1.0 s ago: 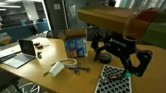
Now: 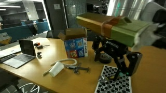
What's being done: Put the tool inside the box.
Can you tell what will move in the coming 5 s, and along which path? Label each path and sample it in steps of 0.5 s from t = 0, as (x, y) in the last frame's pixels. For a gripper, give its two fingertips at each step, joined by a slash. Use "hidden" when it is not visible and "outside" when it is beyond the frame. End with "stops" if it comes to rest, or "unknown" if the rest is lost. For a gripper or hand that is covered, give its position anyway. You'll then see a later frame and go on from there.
adjustable wrench with black and yellow handle: (109, 78) (109, 78) (109, 78) (109, 78) (109, 78) (109, 79) (110, 79) (111, 76) (109, 60) (103, 33) (89, 19)
gripper: (117, 78)/(98, 62) (111, 74)/(98, 62) (111, 83)/(100, 71) (113, 87)/(105, 75) (112, 86)/(106, 75) (111, 90)/(106, 79) (109, 85)/(106, 80) (110, 84)/(108, 80) (112, 66)/(110, 64) (106, 36)/(103, 34) (90, 21)/(88, 20)

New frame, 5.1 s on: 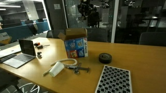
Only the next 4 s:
adjustable wrench with black and yellow handle: (84, 17) (75, 21) (71, 31) hidden hidden hidden hidden hidden hidden
gripper: (86, 20)/(84, 19) (76, 24)/(74, 24) (72, 33)/(69, 33) (73, 35)/(68, 34) (78, 32)/(69, 31) (91, 17)/(81, 19) (104, 10)/(90, 13) (100, 24)/(83, 24) (89, 34)/(69, 31)

